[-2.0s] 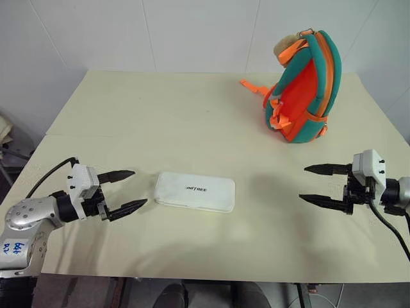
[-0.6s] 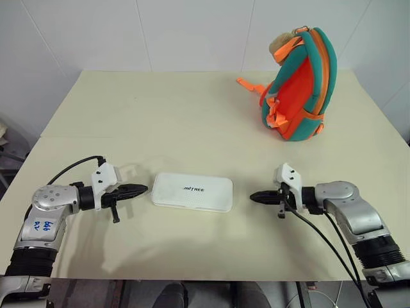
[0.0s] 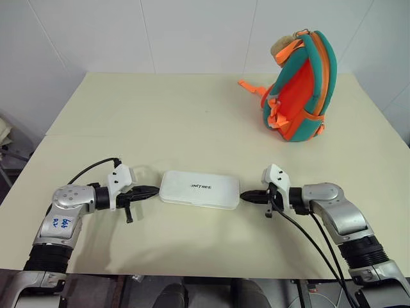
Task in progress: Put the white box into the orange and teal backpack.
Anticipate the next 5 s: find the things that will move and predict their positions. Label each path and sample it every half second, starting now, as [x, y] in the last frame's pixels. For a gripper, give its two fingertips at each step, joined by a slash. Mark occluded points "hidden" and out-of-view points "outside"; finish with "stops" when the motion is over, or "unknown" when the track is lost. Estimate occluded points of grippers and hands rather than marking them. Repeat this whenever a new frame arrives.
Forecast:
white box: [200, 190] [204, 191] [212, 193] [218, 195] [220, 195] [220, 195] [220, 195] [220, 195] [223, 196] [233, 196] [231, 196]
left gripper: [160, 189]/[160, 191] [163, 192]/[163, 194] [170, 197]/[170, 199] [175, 202]/[175, 204] [170, 200]/[172, 203] [174, 197]/[178, 203] [178, 195]/[184, 203] [181, 194]/[188, 200] [189, 199]/[196, 202] [199, 199]/[206, 202] [199, 199]/[206, 202]
right gripper: [240, 195]/[240, 197] [244, 198]/[244, 200] [252, 200]/[252, 202] [259, 202]/[259, 204] [260, 200]/[258, 203] [259, 196]/[255, 203] [258, 193]/[252, 202] [257, 192]/[250, 202] [254, 191]/[248, 201] [249, 191]/[244, 202] [255, 190]/[249, 201]

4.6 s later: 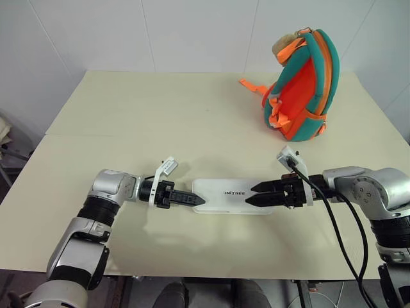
white box: [233, 196] [231, 196] [229, 196] [228, 196] [230, 195] [231, 196] [234, 197] [211, 184] [178, 168] [178, 175] [176, 180]
orange and teal backpack: [302, 90] [302, 90] [302, 90] [302, 90] [302, 90] [302, 90] [302, 90] [302, 90] [302, 90] [292, 85] [292, 85]
plush hamster zipper charm: [286, 49] [286, 49] [286, 49] [286, 49] [286, 49] [286, 49] [286, 49] [286, 49] [286, 49] [274, 44] [274, 44]
left gripper: [199, 199]/[206, 202] [199, 199]/[206, 201] [200, 198]/[206, 201] [201, 198]/[207, 200] [208, 199]/[213, 201] [210, 199]/[214, 200] [211, 200]/[215, 201] [190, 191]/[192, 191] [160, 178]/[162, 180] [161, 186]/[163, 187] [160, 190]/[162, 192]
right gripper: [250, 189]/[245, 201] [256, 190]/[250, 201] [261, 191]/[255, 201] [262, 192]/[256, 201] [259, 193]/[253, 201] [272, 189]/[264, 197] [276, 193]/[267, 201] [274, 172]/[263, 180] [260, 124]/[240, 129] [274, 99]/[254, 101] [306, 104]/[283, 107]

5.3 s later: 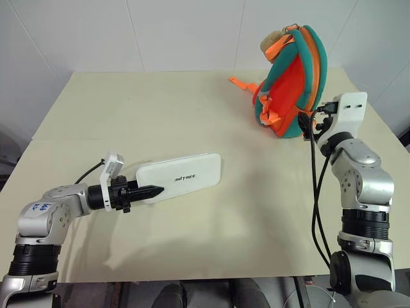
white box: [179, 178] [178, 179] [177, 179] [177, 179] [177, 179] [184, 178] [194, 177] [200, 177] [200, 177] [198, 178] [193, 178]
orange and teal backpack: [292, 85] [292, 85] [288, 84] [286, 81] [281, 82] [287, 97] [308, 117] [323, 128] stops
plush hamster zipper charm: [274, 44] [274, 44] [269, 45] [265, 42] [261, 44] [263, 57] [277, 75] [285, 87] [284, 90] stops
left gripper: [163, 187]/[165, 189] [161, 189]/[163, 190] [160, 189]/[162, 190] [160, 189]/[162, 190] [160, 189]/[162, 190] [166, 187]/[168, 189] [175, 186]/[177, 187] [180, 185]/[182, 186] [180, 185]/[182, 186] [178, 186]/[180, 187] [173, 186]/[175, 187]
right gripper: [323, 112]/[299, 113] [320, 113]/[297, 114] [309, 105]/[285, 105] [307, 101]/[288, 104] [298, 104]/[291, 106] [306, 122]/[299, 123] [329, 147]/[323, 148] [348, 155]/[336, 157] [371, 142]/[340, 144] [354, 109]/[332, 115] [325, 125]/[305, 133]

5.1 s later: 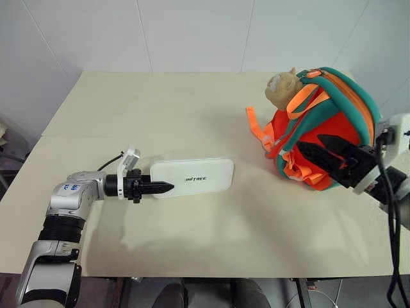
white box: [192, 178] [187, 178] [181, 178] [176, 175] [167, 171] [145, 167] [149, 169] [158, 114] [190, 106] [187, 107] [172, 120]
orange and teal backpack: [324, 130] [325, 130] [319, 122] [309, 122] [293, 124] [268, 157] [274, 157] stops
plush hamster zipper charm: [284, 90] [284, 90] [290, 78] [273, 81] [247, 90] [222, 141] [240, 150] [240, 154] [238, 158] [233, 153] [234, 156]
left gripper: [172, 185]/[174, 187] [168, 187]/[170, 188] [163, 187]/[165, 188] [159, 184]/[161, 185] [150, 180]/[152, 182] [129, 178]/[131, 179] [133, 180]/[135, 181] [139, 134]/[141, 137] [160, 129]/[162, 132] [160, 127]/[162, 132] [147, 135]/[149, 139]
right gripper: [317, 135]/[297, 143] [304, 138]/[283, 144] [288, 120]/[266, 122] [271, 124]/[262, 124] [245, 134]/[242, 134] [265, 195]/[261, 196] [279, 189]/[275, 190] [274, 187]/[270, 188] [272, 189]/[268, 190] [268, 189]/[265, 190] [267, 189]/[263, 190]

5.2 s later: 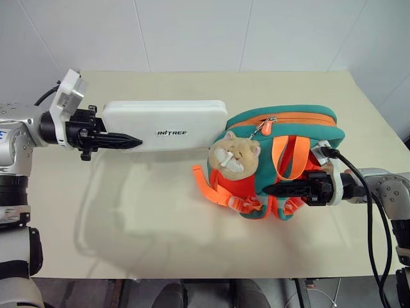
white box: [166, 126] [170, 120] [181, 116] [193, 119] [204, 122] [233, 126] [257, 131] [258, 140] [258, 145] stops
plush hamster zipper charm: [234, 157] [239, 163] [237, 158] [236, 155] [236, 154] [236, 151] [232, 148] [231, 157] stops
left gripper: [142, 138]/[143, 142] [142, 134]/[144, 138] [153, 128]/[155, 135] [165, 126]/[166, 135] [177, 124]/[176, 135] [209, 122]/[206, 133] [239, 122]/[234, 132] [241, 126]/[229, 145] [222, 117]/[208, 149] [202, 115]/[200, 137] [213, 137]/[213, 139]
right gripper: [266, 189]/[262, 190] [266, 188]/[262, 190] [265, 190]/[262, 191] [265, 190]/[261, 192] [264, 191]/[260, 192] [262, 191]/[258, 192] [258, 192]/[254, 194] [255, 194]/[252, 196] [255, 192]/[251, 193] stops

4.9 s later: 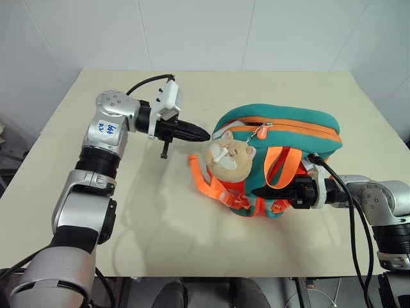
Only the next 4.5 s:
plush hamster zipper charm: [230, 158] [232, 159] [230, 159] [227, 158] [228, 160] [220, 155] [196, 137] [181, 126] [193, 145] [195, 167]
left gripper: [210, 136]/[209, 139] [227, 139]/[225, 142] [214, 128]/[212, 145] [202, 120]/[198, 154] [220, 135]/[216, 175] [221, 138]/[217, 175] [197, 125]/[195, 148] [181, 118]/[180, 129] [194, 137]/[194, 146] [194, 158]/[196, 169]

